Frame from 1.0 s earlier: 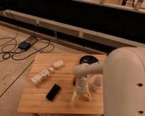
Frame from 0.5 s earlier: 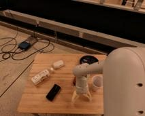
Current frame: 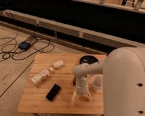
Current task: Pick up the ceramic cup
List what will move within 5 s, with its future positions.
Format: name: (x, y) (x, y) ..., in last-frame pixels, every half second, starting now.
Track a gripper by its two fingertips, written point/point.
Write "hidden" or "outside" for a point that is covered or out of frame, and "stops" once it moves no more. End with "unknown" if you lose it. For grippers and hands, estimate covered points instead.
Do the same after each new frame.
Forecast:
robot's right gripper: (74, 104)/(89, 100) (74, 104)/(89, 100) (74, 104)/(89, 100) (74, 104)/(89, 100) (73, 99)/(88, 96) (73, 92)/(89, 89) (77, 87)/(93, 85) (82, 84)/(99, 83) (81, 83)/(97, 82) (80, 84)/(96, 83) (82, 86)/(94, 85)

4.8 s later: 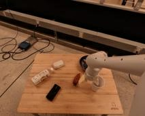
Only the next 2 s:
white cup: (97, 83) (96, 84) (95, 84) (95, 82) (96, 79)
robot's right gripper: (80, 85)/(95, 84) (85, 86)/(92, 86) (88, 84)/(90, 84) (88, 82)/(90, 82) (88, 80)/(90, 80)

